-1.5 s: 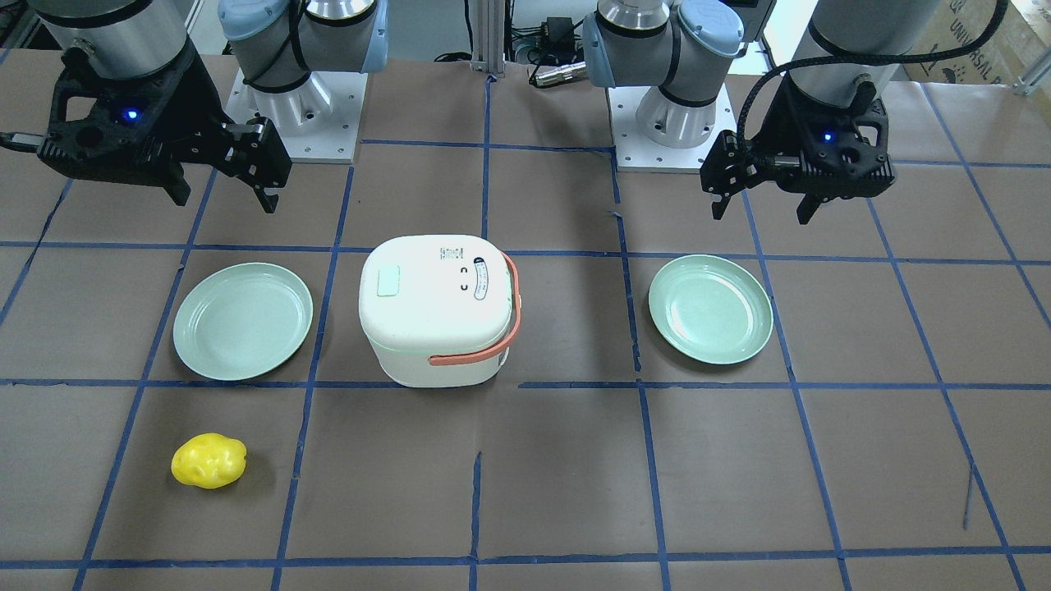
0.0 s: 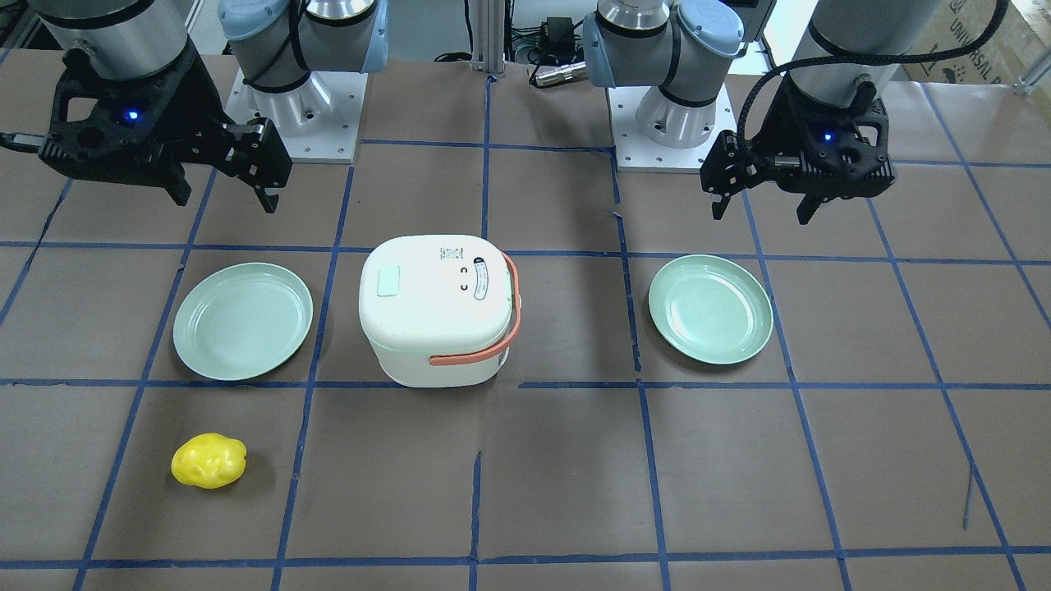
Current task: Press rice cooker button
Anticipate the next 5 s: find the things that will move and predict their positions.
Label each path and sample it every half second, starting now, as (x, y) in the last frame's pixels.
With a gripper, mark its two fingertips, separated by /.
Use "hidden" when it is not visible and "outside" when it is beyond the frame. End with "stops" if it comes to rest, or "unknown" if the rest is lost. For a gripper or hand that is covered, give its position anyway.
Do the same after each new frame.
robot's right gripper: (270, 207)/(187, 201) (270, 204)/(185, 199) (269, 206)/(184, 200) (260, 207)/(203, 203) (264, 207)/(259, 207) (341, 220)/(340, 220) (356, 246)/(355, 246) (362, 268)/(361, 268) (385, 283)/(384, 283) stops

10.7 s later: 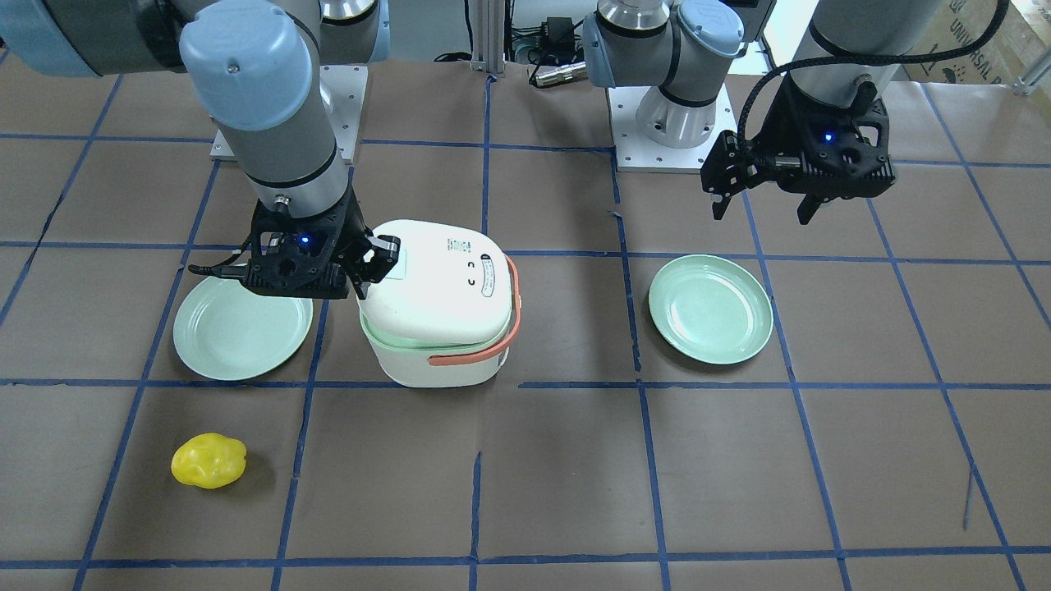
robot's right gripper: (363, 291)/(349, 291) (332, 276)/(300, 275) (284, 225)/(242, 224) (252, 200)/(181, 198) (262, 197)/(166, 194) (266, 197)/(170, 194) (263, 194)/(167, 191) (259, 194)/(163, 190) stops

